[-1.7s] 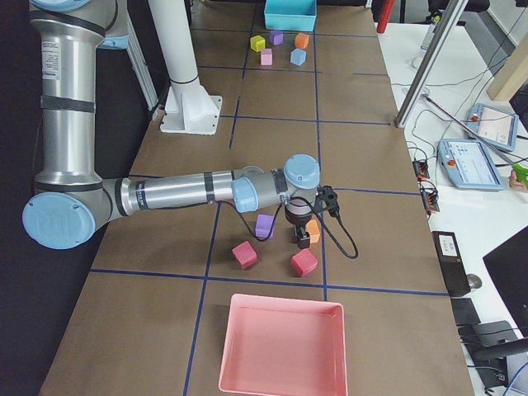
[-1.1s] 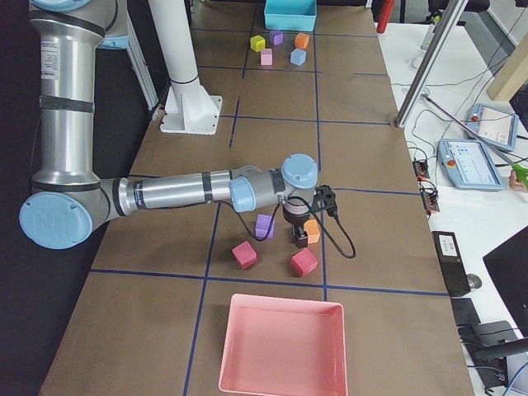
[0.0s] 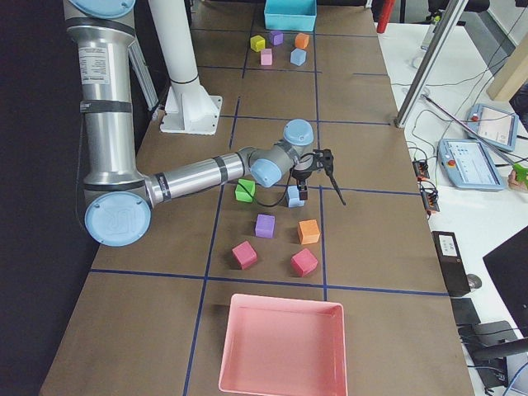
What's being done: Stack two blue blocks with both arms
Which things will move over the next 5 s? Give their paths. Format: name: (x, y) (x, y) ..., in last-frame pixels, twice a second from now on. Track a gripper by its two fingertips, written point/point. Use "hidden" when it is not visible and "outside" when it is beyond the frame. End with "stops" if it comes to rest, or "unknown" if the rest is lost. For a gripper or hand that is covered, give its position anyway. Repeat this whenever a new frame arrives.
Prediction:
light blue block: (295, 196) (295, 196) (295, 196) (294, 195) (294, 185) (296, 157) (298, 129) (298, 116) (296, 116) stops
robot's right gripper: (301, 177)/(303, 198) (300, 175)/(303, 194) (297, 183)/(301, 200) (297, 187)/(301, 201) (300, 182)/(302, 192) (310, 136)/(313, 145) (307, 114)/(308, 123) (301, 111)/(301, 119) (298, 111)/(299, 119) (297, 112)/(298, 120) (302, 99)/(305, 113)

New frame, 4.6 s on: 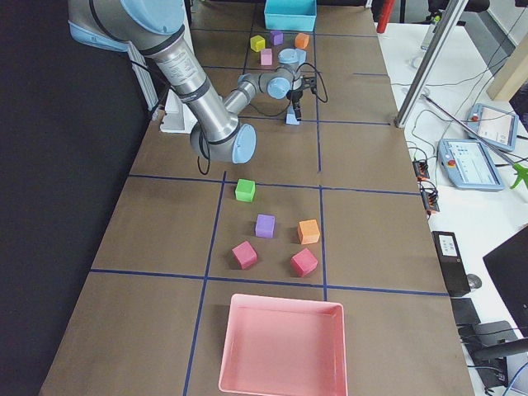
light blue block: (298, 57) hidden hidden hidden (298, 57) (298, 57) (299, 58) (301, 62) (303, 66) hidden hidden
robot's left gripper: outside outside (302, 20)/(296, 27) (305, 39)/(297, 46) (304, 45)/(295, 52) (302, 49)/(294, 56) (299, 53)/(292, 59) (300, 55)/(296, 59) (302, 63)/(301, 67) (296, 85)/(295, 90) (296, 99)/(295, 105)
robot's right gripper: (297, 109)/(299, 120) (306, 96)/(309, 110) (313, 101)/(315, 119) (311, 115)/(311, 134) (309, 121)/(310, 140) (309, 121)/(310, 140) (309, 121)/(310, 140) (309, 122)/(310, 141) (307, 128)/(308, 147) (305, 132)/(306, 151) (304, 133)/(306, 152)

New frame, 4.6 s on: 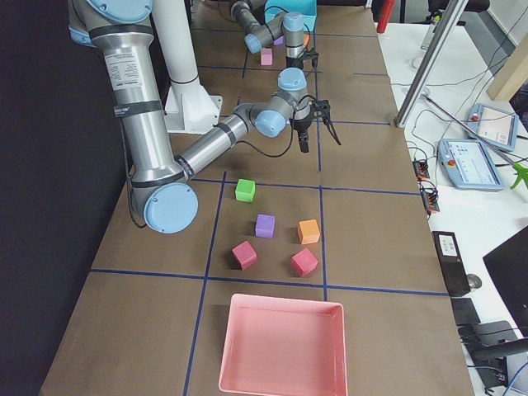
robot's left gripper: (296, 90)/(295, 96) (296, 100)/(296, 106) (296, 99)/(295, 106) (293, 100)/(292, 107) (289, 101)/(289, 108) (290, 102)/(290, 109) stops

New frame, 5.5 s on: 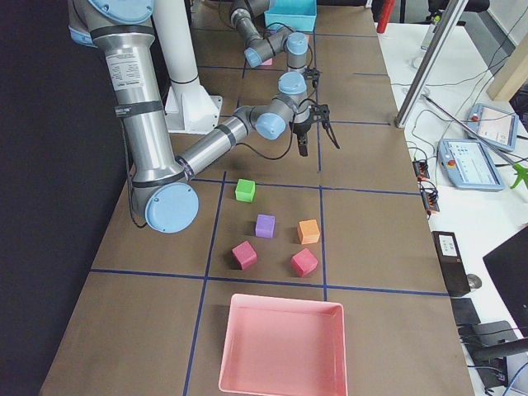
robot's left gripper: (293, 100)/(293, 111) (296, 95)/(295, 107) (306, 68)/(306, 79) (310, 35)/(307, 45) (313, 6)/(308, 15) outside outside outside outside stops
robot's right gripper: (304, 136)/(305, 155) (304, 136)/(305, 155) (304, 137)/(306, 155) (306, 152)/(309, 172) (297, 186)/(304, 209) (286, 213)/(292, 239) (282, 222)/(288, 248) (280, 225)/(286, 251) (278, 228)/(285, 255) (278, 229)/(284, 256) (275, 233)/(282, 259)

